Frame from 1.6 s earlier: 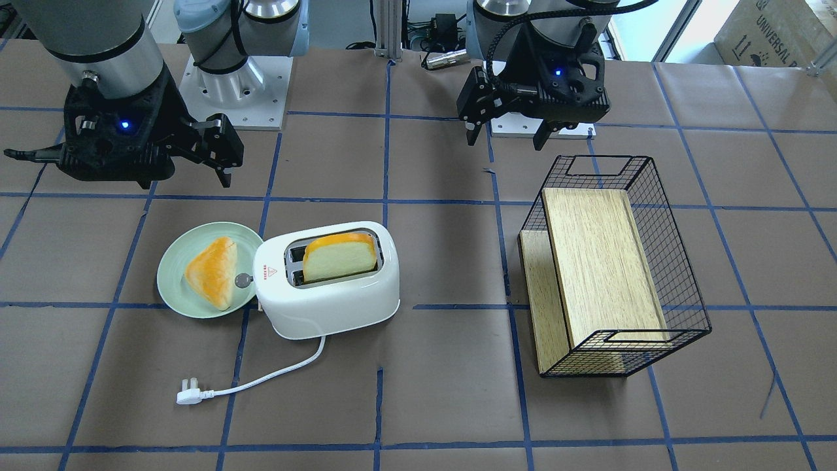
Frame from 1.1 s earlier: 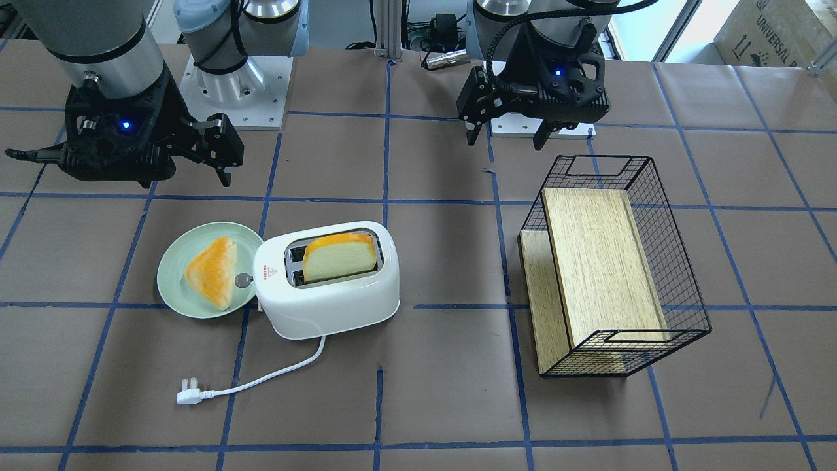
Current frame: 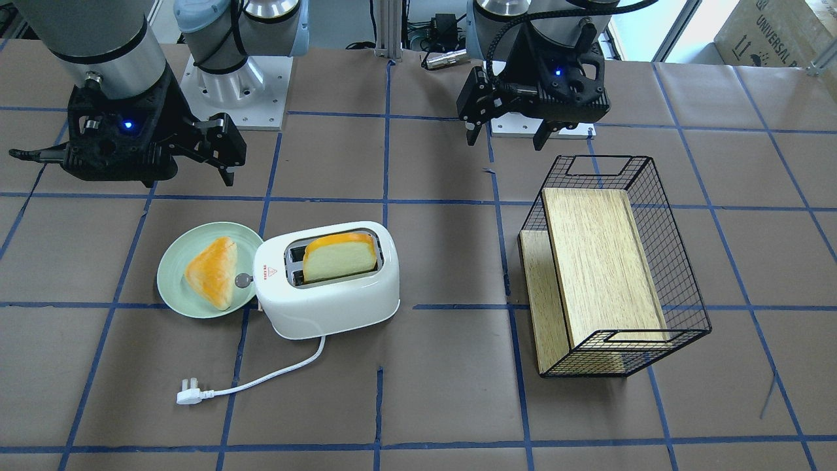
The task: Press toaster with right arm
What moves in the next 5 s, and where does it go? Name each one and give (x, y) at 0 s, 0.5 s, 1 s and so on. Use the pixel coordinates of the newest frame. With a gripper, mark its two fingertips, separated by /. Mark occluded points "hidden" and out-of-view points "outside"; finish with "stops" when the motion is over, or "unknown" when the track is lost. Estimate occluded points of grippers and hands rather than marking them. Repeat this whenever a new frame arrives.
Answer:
left gripper: (229, 184)/(148, 187) (217, 204)/(171, 206) (206, 223)/(194, 224) (199, 244)/(192, 245) (193, 265)/(185, 265) (202, 275)/(194, 275) (218, 279)/(212, 279) (236, 280)/(229, 281) (242, 281)/(235, 283) (242, 283)/(235, 285) (243, 289)/(236, 290)

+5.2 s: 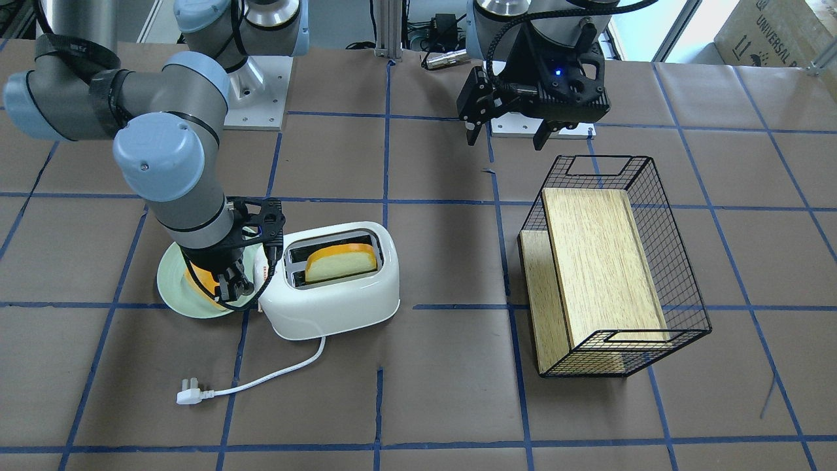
grey toaster lever knob: (245, 293) (246, 300) (247, 308) (248, 310) (247, 301) (245, 291) (245, 283) stops
left gripper: (243, 290)/(237, 292) (245, 298)/(239, 299) (247, 305)/(241, 306) (248, 308)/(241, 309) (246, 299)/(239, 300) (235, 286)/(228, 287) (217, 265)/(211, 267) (219, 238)/(211, 239) (220, 211)/(209, 213) (227, 196)/(186, 196) (233, 183)/(167, 182)

